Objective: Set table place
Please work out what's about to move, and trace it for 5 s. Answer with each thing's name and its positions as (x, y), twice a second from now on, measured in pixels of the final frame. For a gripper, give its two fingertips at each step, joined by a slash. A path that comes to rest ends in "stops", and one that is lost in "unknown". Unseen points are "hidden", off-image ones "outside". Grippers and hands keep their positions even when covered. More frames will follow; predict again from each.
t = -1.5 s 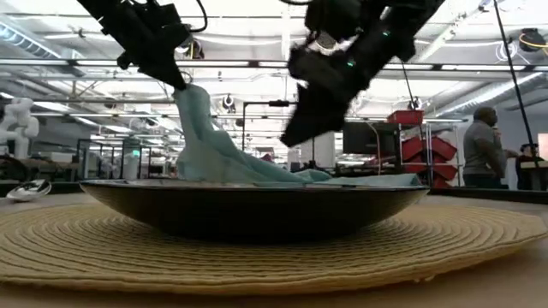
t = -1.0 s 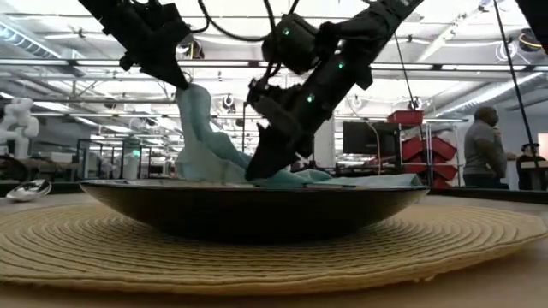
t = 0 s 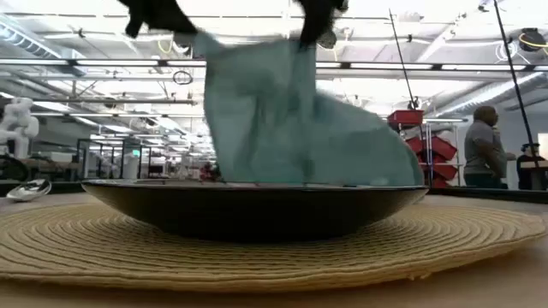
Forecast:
light teal cloth napkin: (295, 130) (298, 137) (300, 144) (272, 167) (261, 176) (261, 176) (261, 176) (261, 176) (261, 176) (290, 142) (290, 109)
left gripper: (194, 35)/(199, 32) (186, 42)/(190, 39) (177, 50)/(181, 47) (178, 72)/(183, 70) (178, 81)/(183, 79) (178, 82)/(183, 79) (178, 82)/(183, 80) (178, 82)/(183, 80) (178, 82)/(183, 80) outside outside
right gripper: (298, 46)/(303, 50) (347, 86)/(351, 89) (396, 126)/(400, 128) (399, 157)/(406, 161) (406, 192)/(420, 195) (410, 194)/(427, 197) (408, 195)/(424, 198) (402, 196)/(414, 198) (396, 196)/(403, 198) (386, 96)/(392, 99) (380, 36)/(385, 39)

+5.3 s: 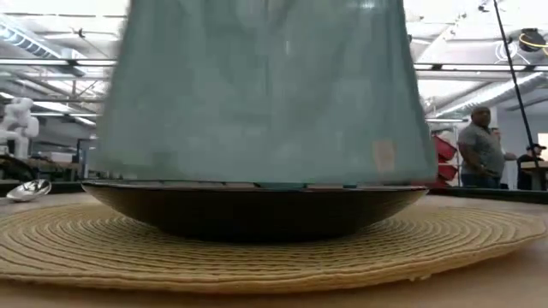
light teal cloth napkin: (266, 90) (270, 73) (281, 118) (280, 146) (279, 160) (279, 169) (280, 177) (280, 163) (284, 129) (289, 114) (282, 114)
left gripper: outside outside outside (171, 45)/(176, 41) (175, 72)/(180, 69) (164, 94)/(169, 90) (156, 113)/(161, 110) (158, 121)/(163, 117) outside (214, 9)/(218, 5) outside
right gripper: outside outside (377, 22)/(381, 25) (369, 76)/(373, 79) (371, 98)/(375, 101) (386, 120)/(391, 123) (403, 140)/(408, 143) (391, 113)/(396, 116) (355, 48)/(360, 50) (343, 23)/(347, 26) (349, 14)/(353, 17)

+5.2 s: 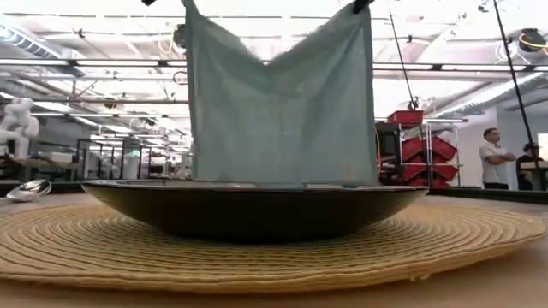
light teal cloth napkin: (283, 115) (281, 122) (280, 129) (280, 135) (279, 141) (267, 190) stops
left gripper: outside (109, 46)/(115, 42) (101, 49)/(107, 44) (93, 51)/(99, 47) (86, 54)/(92, 50) (60, 114)/(86, 112) (186, 95)/(232, 59) (233, 79)/(279, 37) (232, 79)/(277, 35) (247, 88)/(290, 48) (323, 136)/(354, 115)
right gripper: (353, 12)/(357, 15) (414, 47)/(420, 50) (412, 53)/(419, 56) (411, 60)/(418, 62) (410, 66)/(418, 68) (408, 73)/(414, 78) (400, 127)/(415, 128) (395, 163)/(410, 167) (394, 188)/(410, 191) (392, 192)/(404, 194) (394, 192)/(401, 194)

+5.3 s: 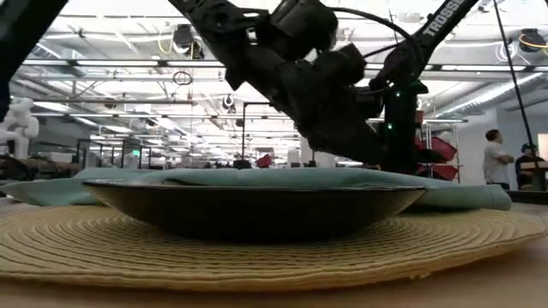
light teal cloth napkin: (267, 190) (267, 190) (267, 190) (267, 190) (266, 191) (265, 190) (268, 183) (272, 167) (275, 150) (209, 118) (217, 84)
left gripper: (368, 165)/(392, 156) (369, 185)/(395, 175) (377, 193)/(402, 184) (378, 195)/(405, 188) (383, 197)/(404, 191) (395, 189)/(404, 185) (385, 157)/(392, 151) (343, 103)/(350, 97) (301, 50)/(309, 44) outside outside
right gripper: (395, 192)/(400, 194) (395, 192)/(400, 194) (395, 192)/(400, 194) (395, 192)/(400, 194) (395, 192)/(400, 194) (395, 192)/(400, 194) (394, 189)/(399, 191) (391, 180)/(396, 182) (388, 170)/(394, 173) (369, 91)/(373, 94) outside

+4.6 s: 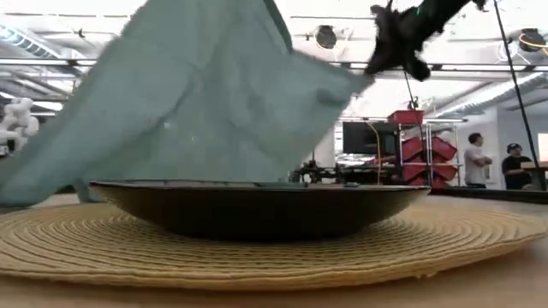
light teal cloth napkin: (193, 111) (223, 77) (237, 84) (240, 114) (202, 121) (181, 142) (183, 153) (181, 161) (180, 171) (192, 182) (197, 187)
left gripper: outside outside outside outside outside (166, 56)/(171, 50) (147, 84)/(153, 79) (140, 106)/(146, 101) (134, 122)/(141, 117) (120, 130)/(129, 122) (146, 136)/(153, 129)
right gripper: (364, 72)/(368, 75) outside outside (313, 63)/(318, 67) (304, 83)/(308, 86) (314, 104)/(318, 106) (328, 115)/(333, 117) (337, 134)/(342, 137) (344, 152)/(350, 155) (345, 154)/(359, 156) (343, 152)/(363, 155)

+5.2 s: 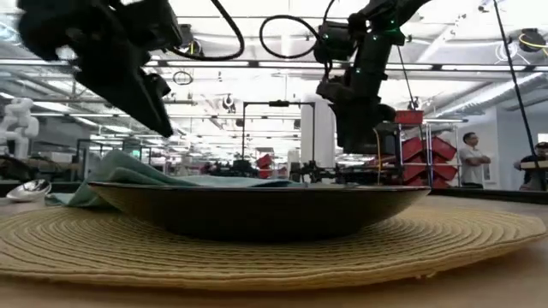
light teal cloth napkin: (197, 187) (197, 187) (200, 188) (203, 189) (205, 189) (205, 189) (201, 190) (192, 192) (184, 193) stops
left gripper: (167, 138)/(173, 133) (218, 133)/(223, 129) (212, 158)/(219, 154) (206, 183)/(214, 180) (197, 187)/(205, 184) (182, 160)/(187, 157) (147, 160)/(154, 158) (100, 177)/(110, 176) (53, 195)/(67, 195) (122, 173)/(128, 170) (121, 173)/(128, 170)
right gripper: (342, 151)/(363, 155) (312, 152)/(324, 159) (313, 136)/(324, 143) (315, 119)/(325, 127) (318, 114)/(328, 123) (320, 115)/(330, 124) (322, 116)/(332, 125) (324, 118)/(334, 127) (326, 120)/(336, 128) (325, 169)/(337, 174) (319, 190)/(334, 193)

